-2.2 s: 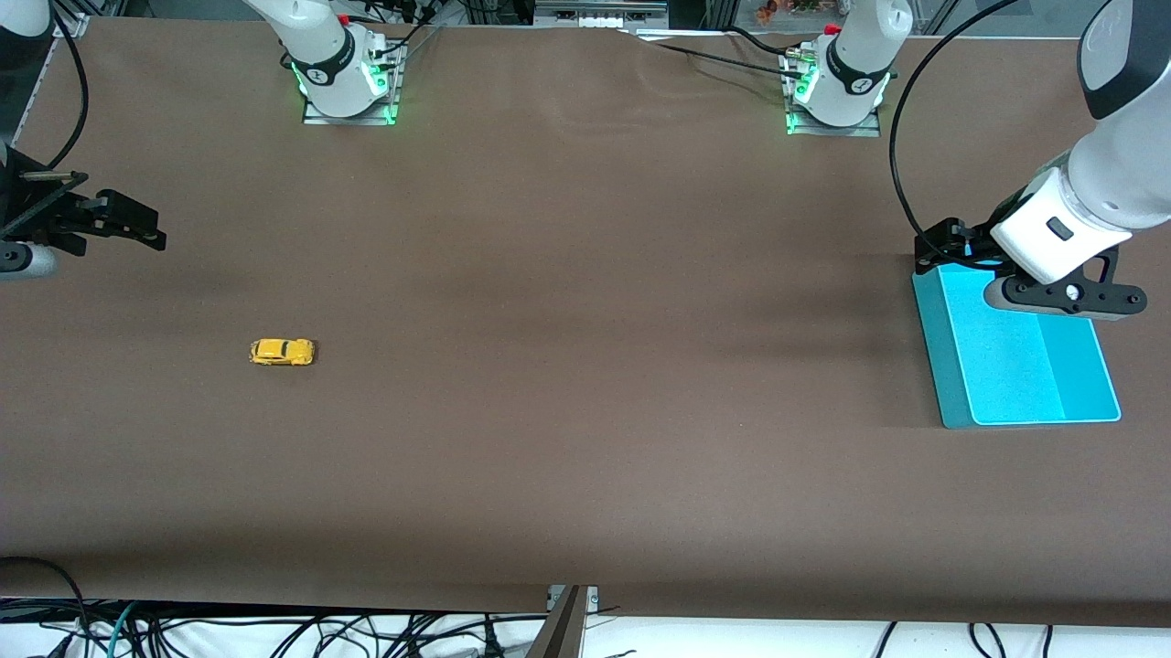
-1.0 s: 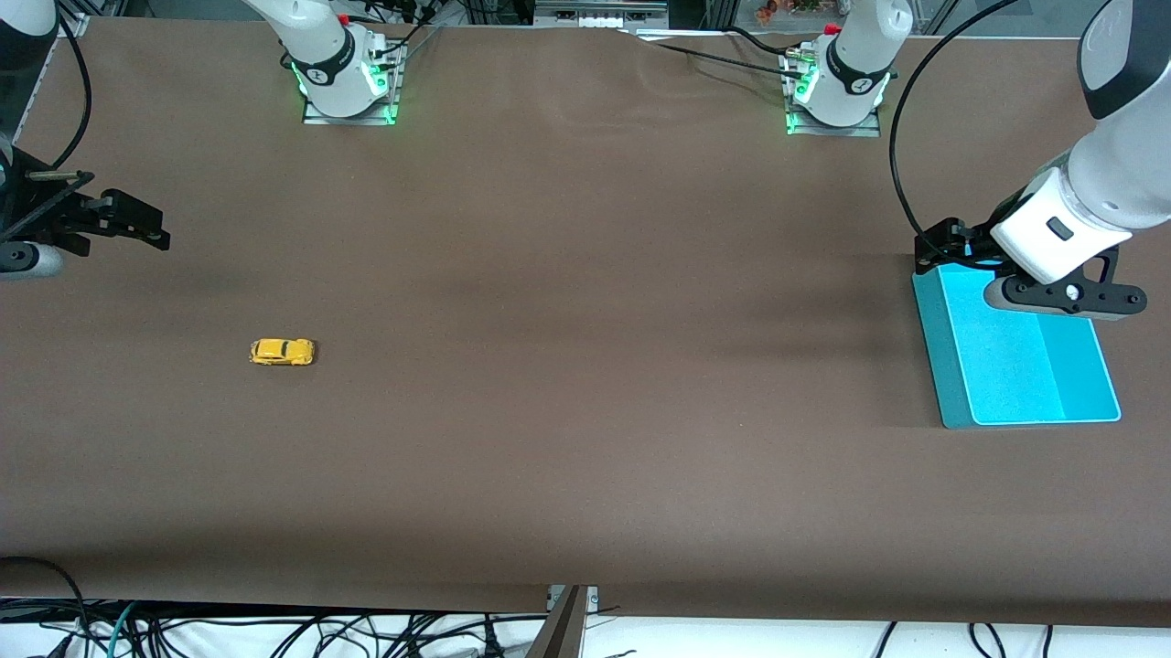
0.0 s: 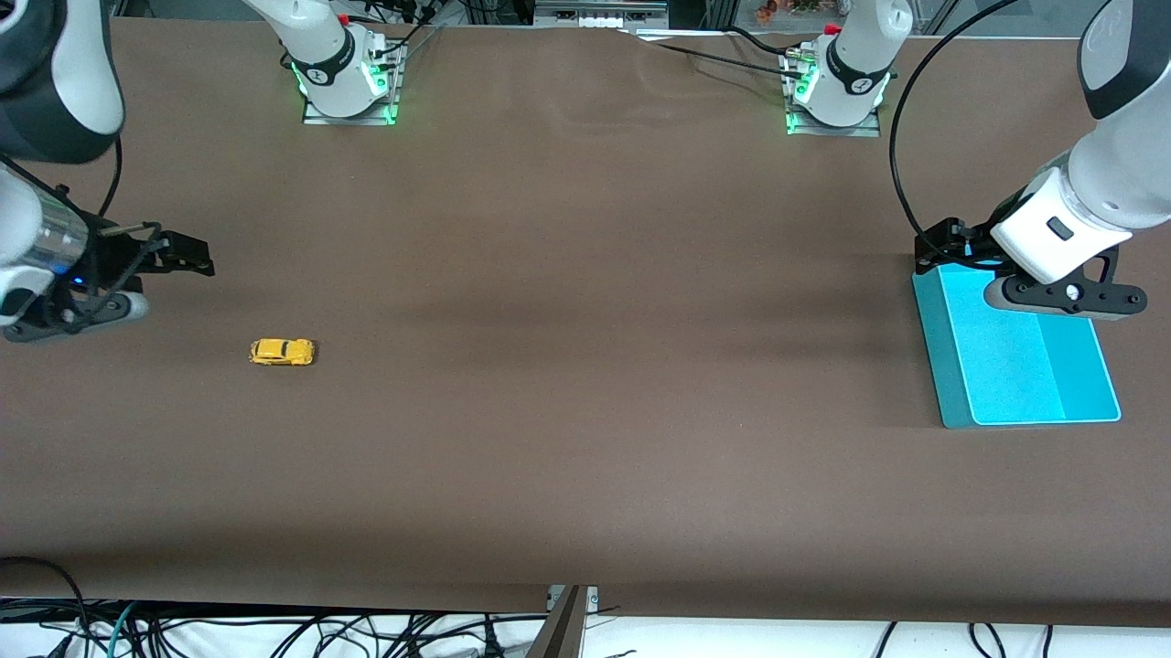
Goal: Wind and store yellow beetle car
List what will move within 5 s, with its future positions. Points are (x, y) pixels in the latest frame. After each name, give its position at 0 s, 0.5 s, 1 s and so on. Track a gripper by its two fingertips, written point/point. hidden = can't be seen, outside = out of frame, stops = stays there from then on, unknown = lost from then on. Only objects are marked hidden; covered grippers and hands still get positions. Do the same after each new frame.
robot's right gripper: (141, 284)/(207, 268) (175, 332)/(226, 294) (204, 353)/(237, 304) (235, 374)/(251, 324) (256, 375)/(267, 328) (259, 374)/(268, 327) (261, 373)/(269, 328) (266, 371)/(272, 331) (268, 366)/(272, 340) (268, 364)/(272, 344) (259, 363)/(263, 343)

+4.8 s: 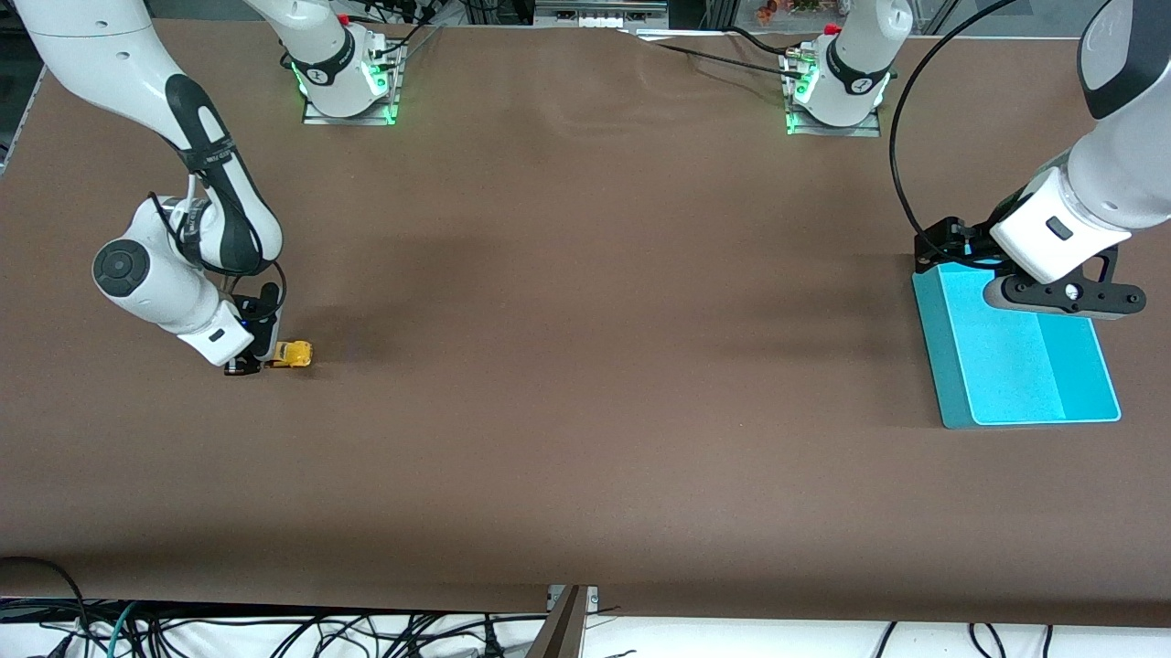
yellow beetle toy car: (280, 353) (261, 351) (246, 349) (231, 349) (216, 351) (234, 352) (367, 346) (576, 339) (743, 332) (822, 330) (845, 329)
robot's left gripper: (921, 265)/(992, 272) (921, 265)/(992, 272) (921, 265)/(992, 272) (921, 265)/(992, 272) (921, 265)/(992, 272) (923, 265)/(995, 272) (923, 265)/(995, 272) (923, 265)/(995, 271) (921, 264)/(993, 271) (908, 244)/(976, 267) (897, 240)/(948, 282)
robot's right gripper: (266, 363)/(269, 344) (246, 361)/(250, 342) (231, 360)/(234, 341) (215, 360)/(218, 341) (198, 361)/(202, 342) (188, 372)/(194, 342) (164, 393)/(176, 345) (133, 406)/(160, 354) (137, 400)/(180, 352) (171, 360)/(226, 328) (192, 317)/(254, 289)

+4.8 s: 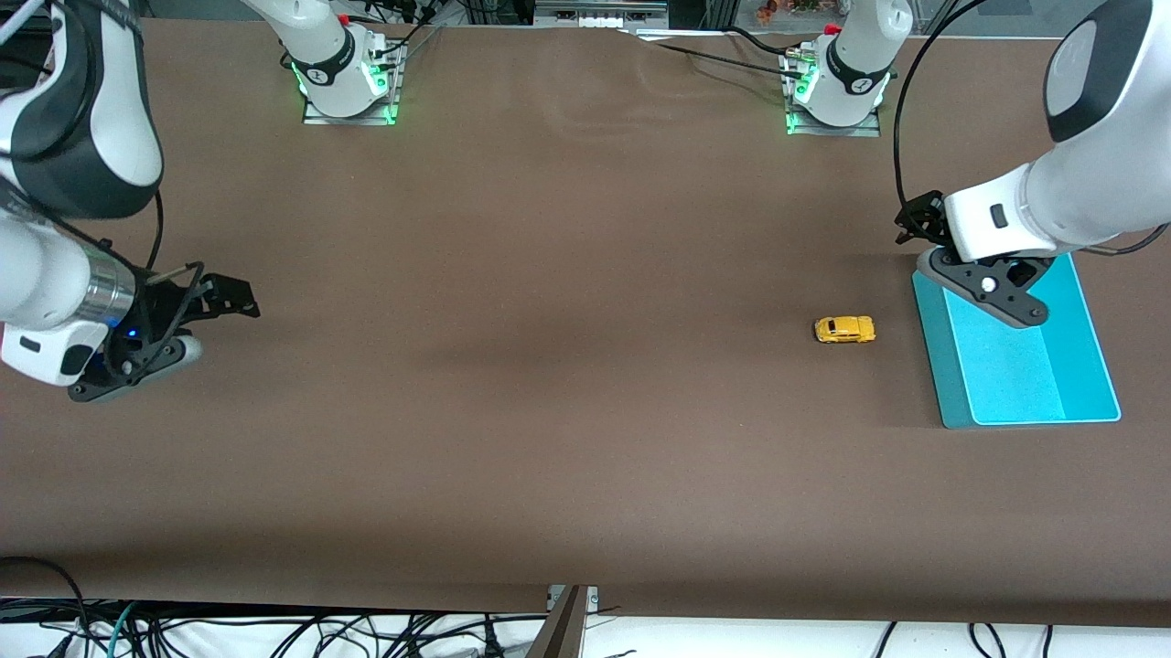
yellow beetle toy car: (845, 329) (845, 329) (845, 329) (845, 329) (845, 329) (845, 329) (847, 331) (894, 322) (941, 313) (988, 303) (996, 319)
robot's left gripper: (904, 238)/(964, 274) (893, 261)/(929, 309) (852, 299)/(871, 347) (846, 306)/(858, 353) (838, 306)/(851, 351) (844, 307)/(853, 347) (849, 319)/(853, 340) (884, 305)/(889, 329) (934, 296)/(939, 322) (995, 290)/(998, 315) (1009, 309)/(1012, 333)
robot's right gripper: (192, 336)/(252, 310) (167, 303)/(232, 275) (69, 274)/(151, 250) (52, 249)/(134, 235) (56, 226)/(138, 219) (65, 233)/(145, 225) stops

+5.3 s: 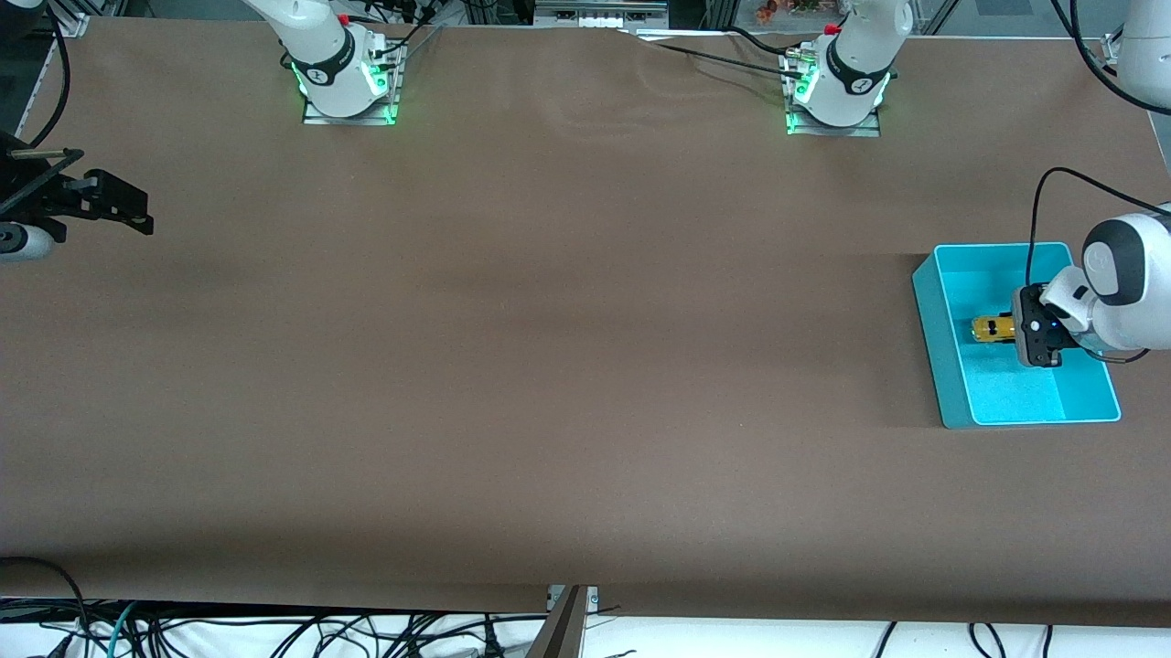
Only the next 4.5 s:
robot's left gripper: (1005, 317)/(1008, 340) (1005, 311)/(1010, 351) (1033, 286)/(1042, 338) (1034, 252)/(1048, 311) (993, 238)/(1035, 290) (969, 236)/(1042, 263) (962, 224)/(1035, 232) (963, 215)/(1035, 221) stops

